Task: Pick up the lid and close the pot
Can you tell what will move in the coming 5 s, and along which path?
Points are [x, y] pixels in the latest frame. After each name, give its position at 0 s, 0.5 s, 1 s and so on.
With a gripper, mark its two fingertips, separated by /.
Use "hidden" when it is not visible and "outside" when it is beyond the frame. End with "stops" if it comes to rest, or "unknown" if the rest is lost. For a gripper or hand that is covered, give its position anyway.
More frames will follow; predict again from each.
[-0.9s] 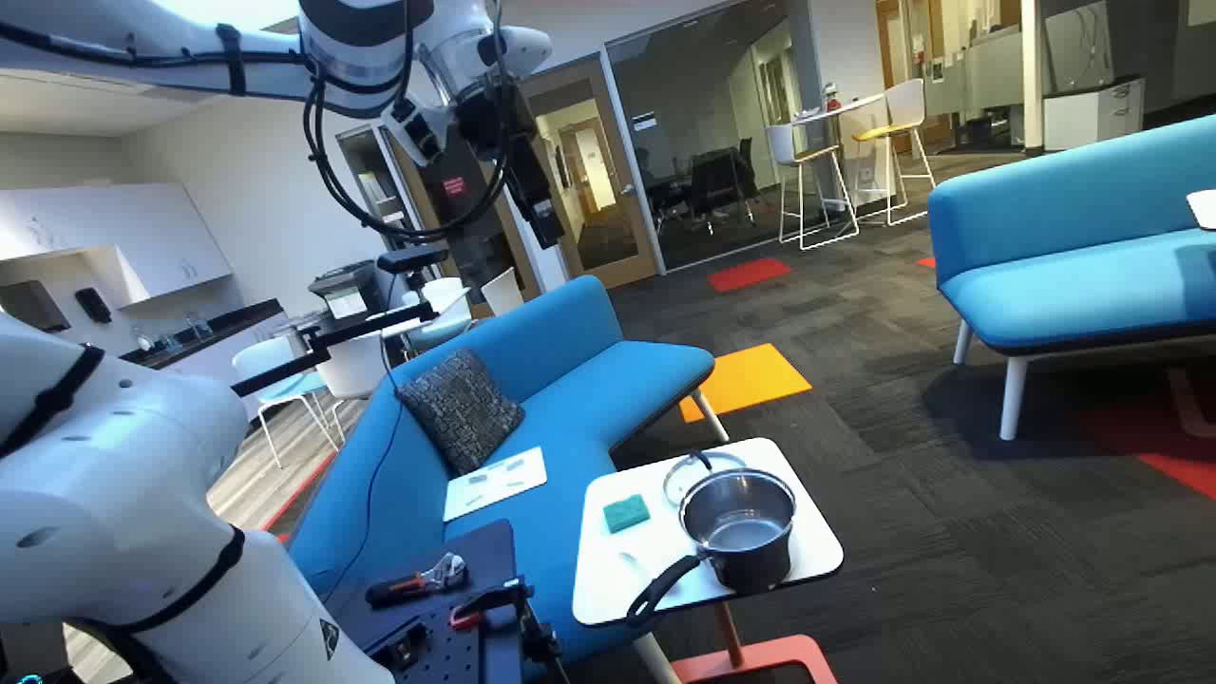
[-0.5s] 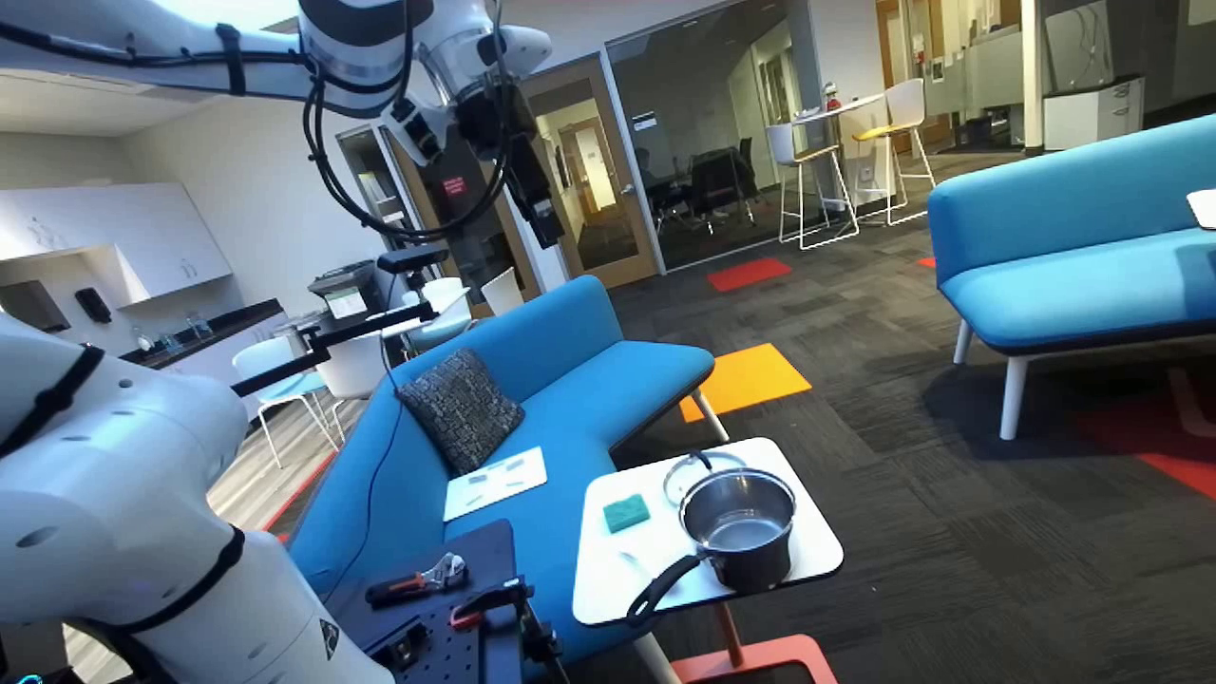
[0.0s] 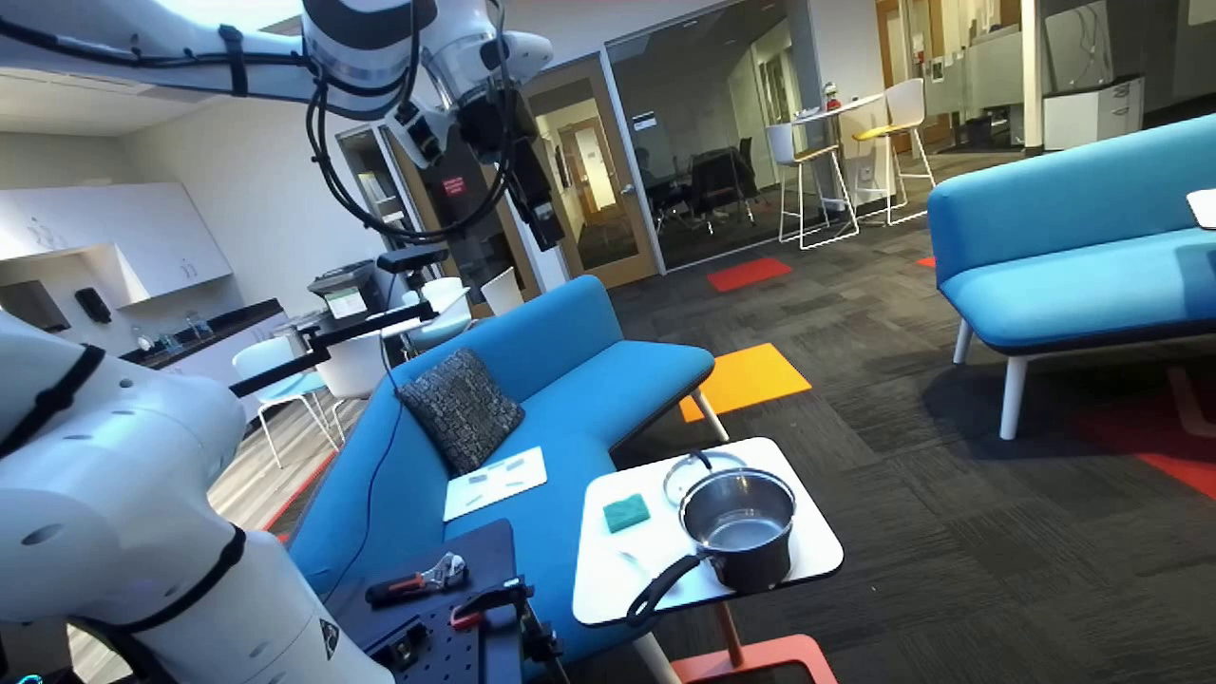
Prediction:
gripper: [560, 241]/[552, 248] [606, 271]/[584, 273] [647, 308]/[616, 306] [654, 313]/[620, 312] [676, 379]/[631, 379] [716, 424]/[668, 434] [721, 429]/[673, 440] [719, 444]/[679, 462] [718, 444]/[682, 463] [713, 452]/[695, 460] [702, 453]/[696, 455]

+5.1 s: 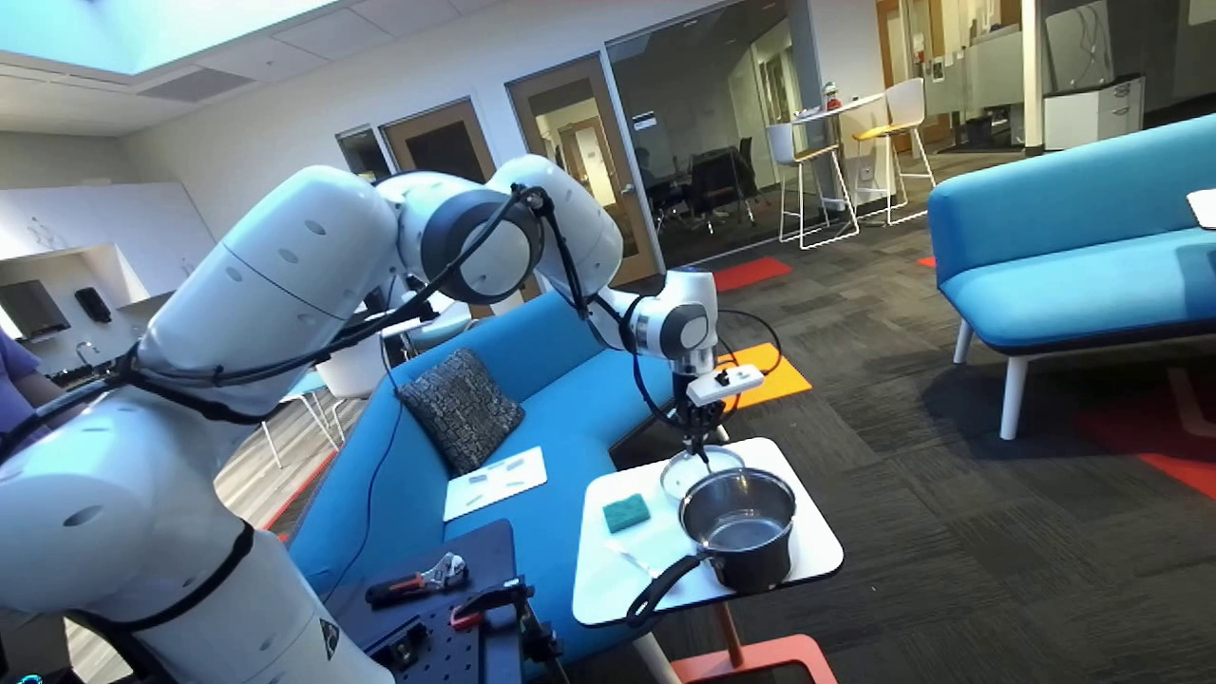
glass lid with black handle: [703, 475] [706, 435] [718, 441] [731, 457] [736, 476] [728, 491] [729, 498] [732, 501] [735, 505] stops
gripper: [699, 450]/[694, 452] [701, 412]/[695, 414] [705, 394]/[698, 397] [718, 412]/[710, 413] [733, 448]/[725, 447] [718, 463]/[710, 461] [725, 468]/[717, 466] [727, 470]/[719, 468] [729, 475]/[721, 473] [739, 475]/[720, 469] [756, 467]/[707, 453]

